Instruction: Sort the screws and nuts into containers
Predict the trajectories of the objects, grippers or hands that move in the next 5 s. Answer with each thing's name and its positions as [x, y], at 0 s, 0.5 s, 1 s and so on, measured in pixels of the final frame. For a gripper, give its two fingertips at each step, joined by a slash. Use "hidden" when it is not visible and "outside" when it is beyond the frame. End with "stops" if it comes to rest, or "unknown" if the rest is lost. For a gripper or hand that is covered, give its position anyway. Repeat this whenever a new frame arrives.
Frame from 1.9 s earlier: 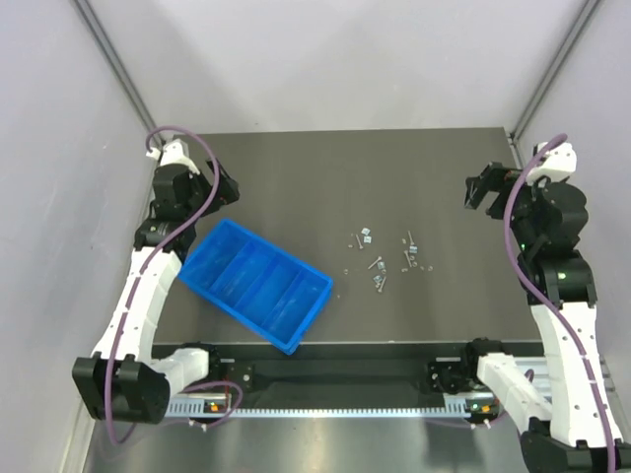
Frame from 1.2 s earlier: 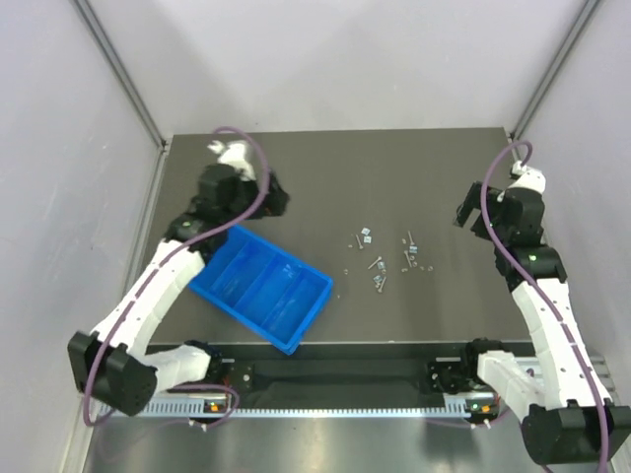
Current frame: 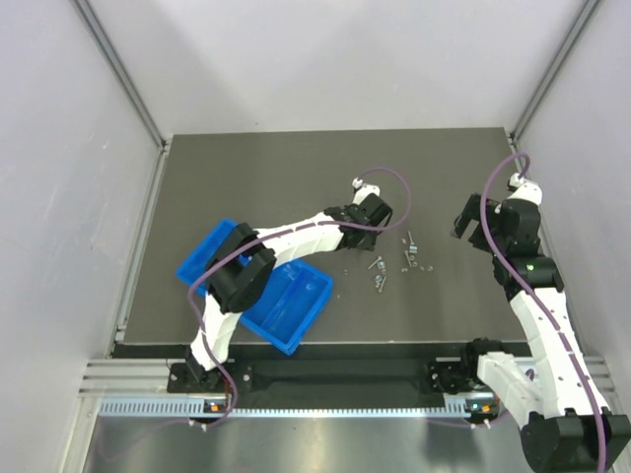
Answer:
robot's left gripper: [351, 239]/[367, 242] [352, 242]/[365, 245] [357, 244]/[360, 245] [351, 241]/[353, 242] [274, 217]/[276, 217] [209, 254]/[211, 252] [206, 263]/[219, 252] [255, 229]/[280, 221] [361, 272]/[383, 280] [364, 256]/[375, 261] [362, 262]/[372, 268]
robot's right gripper: [458, 220]/[494, 233] [458, 224]/[494, 237] [459, 225]/[495, 238] [460, 225]/[496, 238] [461, 226]/[497, 240] [457, 228]/[493, 242] [461, 226]/[497, 240] [462, 226]/[498, 240] [462, 230]/[498, 245] [460, 235]/[497, 249] [459, 237]/[495, 251]

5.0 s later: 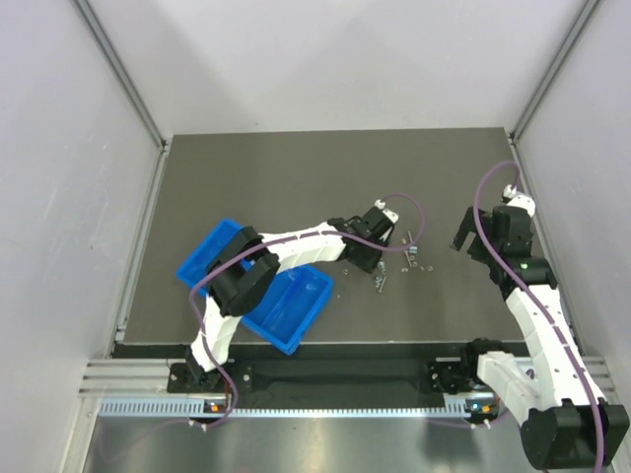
robot's left gripper: [362, 262]/[372, 268] [365, 262]/[373, 267] [375, 260]/[375, 260] [358, 233]/[358, 233] [220, 221]/[220, 221] [214, 247]/[214, 247] [207, 248]/[228, 236] [317, 219]/[342, 220] [382, 277]/[397, 283] stops
robot's right gripper: [459, 237]/[495, 251] [459, 237]/[495, 251] [459, 237]/[495, 251] [460, 236]/[496, 250] [459, 236]/[495, 250] [459, 236]/[495, 250] [460, 236]/[495, 250] [466, 233]/[502, 249] [470, 236]/[507, 252] stops

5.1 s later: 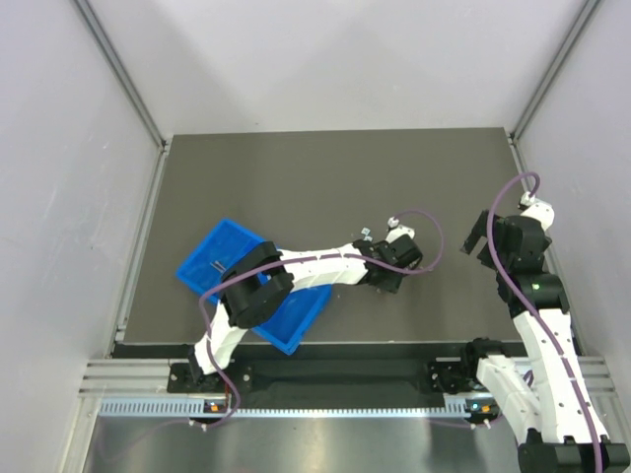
silver screw: [382, 285] hidden hidden hidden hidden [215, 268] stops
robot's left gripper: [381, 281]/[393, 286] [384, 283]/[385, 284] [358, 229]/[359, 229] [217, 221]/[218, 220] [211, 246]/[214, 244] [249, 207]/[275, 196] [385, 239]/[406, 241] [398, 249]/[411, 251] [399, 255]/[408, 257] [396, 255]/[404, 256] [396, 257]/[397, 258]
robot's right gripper: [472, 238]/[509, 254] [472, 239]/[509, 256] [473, 238]/[510, 256] [475, 213]/[511, 232] [473, 216]/[508, 234] [466, 219]/[501, 236] [473, 226]/[507, 244] [481, 224]/[514, 246] stops

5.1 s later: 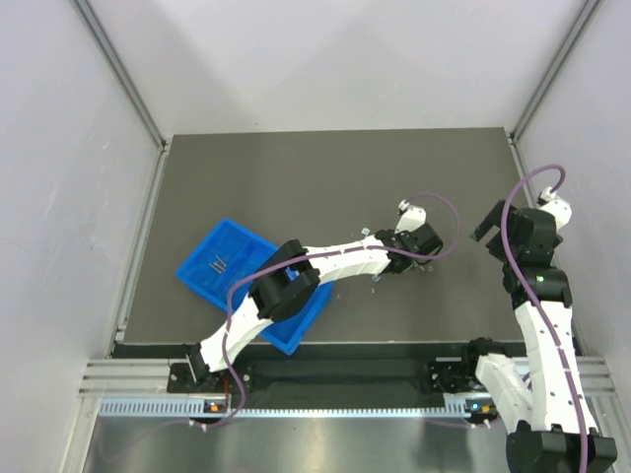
silver screw: [221, 262] [221, 262] [222, 262] [224, 261] [227, 255] [229, 248] stops
silver screw: [215, 268] [215, 268] [215, 268] [215, 269] [213, 274] [209, 279] stops
robot's left gripper: [396, 257]/[396, 257] [371, 229]/[371, 229] [224, 223]/[224, 223] [215, 255]/[215, 255] [215, 244]/[235, 230] [343, 205]/[366, 203] [404, 229]/[425, 235] [404, 231]/[421, 236] [408, 236]/[414, 238] [414, 238]/[414, 238] [342, 188]/[342, 188]
robot's right gripper: [482, 226]/[516, 248] [471, 237]/[505, 256] [461, 243]/[494, 261] [460, 243]/[492, 260] [461, 244]/[493, 262] [466, 244]/[498, 263] [482, 242]/[514, 265] [485, 243]/[517, 267] [486, 243]/[519, 267] [482, 242]/[515, 266] [463, 239]/[495, 258]

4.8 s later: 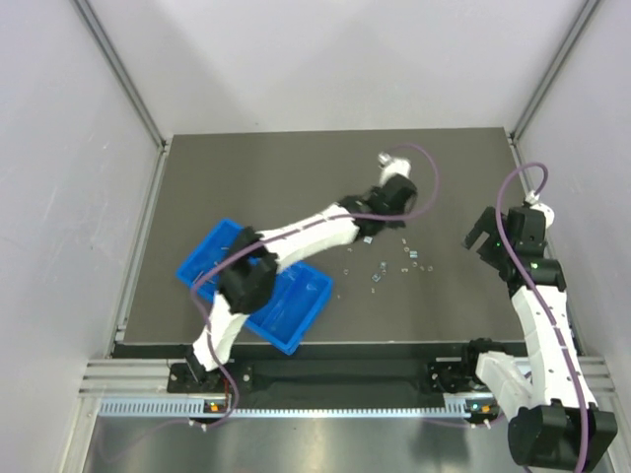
robot's left gripper: [395, 213]/[395, 213] [226, 213]/[227, 213] [210, 255]/[210, 255] [203, 257]/[220, 246] [280, 223]/[311, 218] [358, 212]/[387, 215] [355, 227]/[380, 229] [354, 231]/[373, 233] [361, 230]/[368, 231] [361, 230]/[367, 230] [309, 219]/[316, 219]
robot's right gripper: [469, 238]/[502, 258] [458, 240]/[490, 258] stops

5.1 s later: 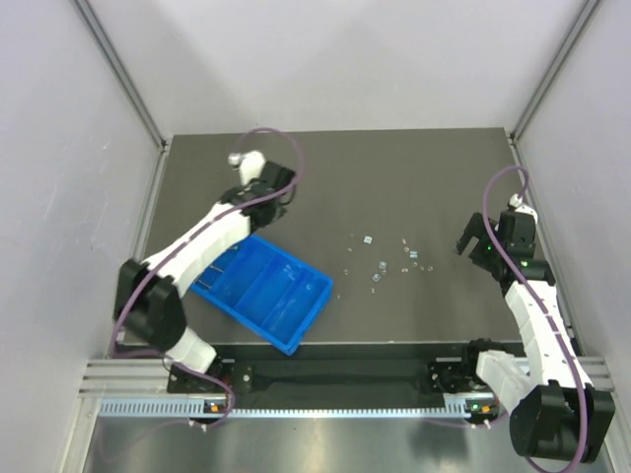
robot's left gripper: [265, 212]/[271, 210] [209, 247]/[215, 243] [234, 261]/[240, 257] [234, 277]/[252, 267] [292, 222]/[320, 217] [352, 233]/[375, 240] [355, 235]/[375, 242] [359, 237]/[370, 241] [364, 239]/[369, 241] [327, 223]/[333, 223] [242, 250]/[248, 248]

